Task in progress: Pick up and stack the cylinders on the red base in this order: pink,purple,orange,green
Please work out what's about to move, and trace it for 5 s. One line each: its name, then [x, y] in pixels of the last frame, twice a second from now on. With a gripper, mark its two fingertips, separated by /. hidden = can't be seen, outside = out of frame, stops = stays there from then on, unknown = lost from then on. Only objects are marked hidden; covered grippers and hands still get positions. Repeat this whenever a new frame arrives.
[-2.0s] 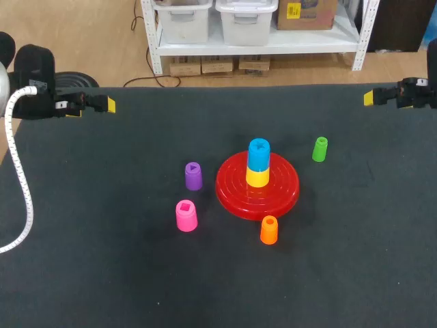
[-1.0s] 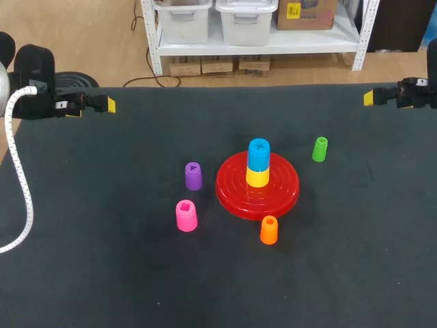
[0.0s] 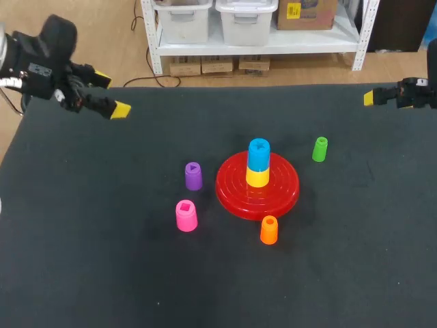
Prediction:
robot's left gripper: [110, 85]/[126, 110] [129, 88]/[132, 123] [129, 102]/[126, 142] [145, 128]/[145, 170] [143, 137]/[142, 175] [146, 132]/[142, 169] stops
robot's right gripper: [367, 101]/[398, 103] [368, 101]/[398, 103] [367, 101]/[398, 103] [367, 101]/[398, 103] [367, 101]/[398, 103] [367, 101]/[398, 103] [367, 101]/[398, 103] [366, 92]/[397, 90] [328, 87]/[360, 69] [314, 102]/[346, 75] [293, 118]/[317, 82]

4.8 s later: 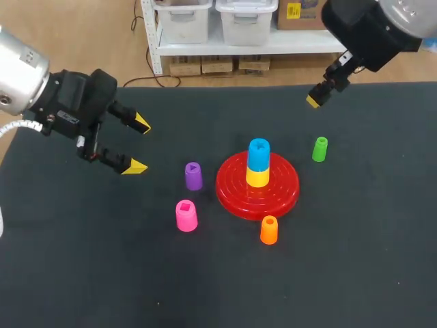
robot's right gripper: [313, 102]/[344, 72] [266, 151]/[284, 114] [246, 168]/[262, 131] [231, 181]/[244, 142] [206, 214]/[214, 174] [196, 229]/[200, 187] [189, 226]/[195, 186] [192, 227]/[197, 185] [188, 234]/[190, 193] [185, 235]/[185, 195] [189, 236]/[188, 196]

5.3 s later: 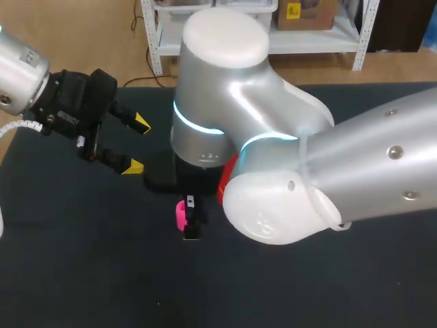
pink cylinder: [186, 215] [186, 215] [186, 216] [186, 216] [186, 217] [188, 215] [190, 214] [210, 187] [240, 150] [251, 135] [256, 135]
robot's right gripper: [190, 235]/[187, 196] [186, 237]/[181, 198] [188, 237]/[182, 199] [189, 236]/[181, 199] [189, 231]/[184, 201] [188, 225]/[185, 209] [190, 218]/[188, 202] [210, 191]/[208, 175] [238, 150]/[238, 137] [253, 128]/[254, 117] [255, 134]/[257, 124]

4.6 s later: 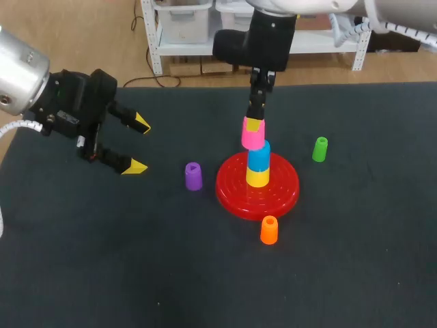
pink cylinder: [253, 133] [257, 135] [259, 137] stops
robot's right gripper: [252, 129]/[254, 119] [256, 134]/[258, 125] [257, 133]/[260, 123] [259, 137]/[261, 127] [257, 135]/[260, 124] [258, 137]/[261, 126] [259, 138]/[262, 127] [259, 138]/[262, 127] [259, 141]/[261, 130] [258, 143]/[261, 132] [254, 138]/[258, 126]

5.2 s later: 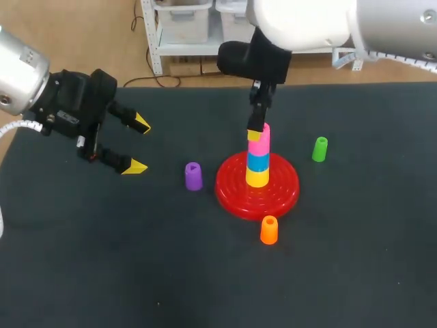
robot's right gripper: [254, 138]/[259, 119] [233, 138]/[237, 108] [212, 154]/[215, 125] [200, 155]/[203, 126] [202, 156]/[205, 127] [196, 167]/[199, 140] [192, 174]/[195, 148] [192, 176]/[195, 150] [191, 179]/[194, 154] [193, 184]/[196, 158] [193, 186]/[195, 160]

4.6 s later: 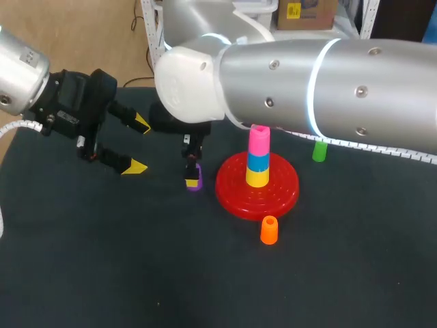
purple cylinder: [193, 176] [193, 176] [193, 176] [194, 177] [200, 168] [208, 157] [214, 124] [225, 106] [242, 111] [251, 115] [253, 118]
robot's right gripper: [193, 184]/[196, 158] [192, 186]/[196, 160] [193, 185]/[196, 161] [194, 178]/[195, 168] [196, 174]/[197, 165] [208, 158]/[210, 148] [216, 123]/[218, 112] [225, 99]/[227, 86] [241, 107]/[245, 94] [252, 116]/[255, 103] [253, 119]/[257, 107]

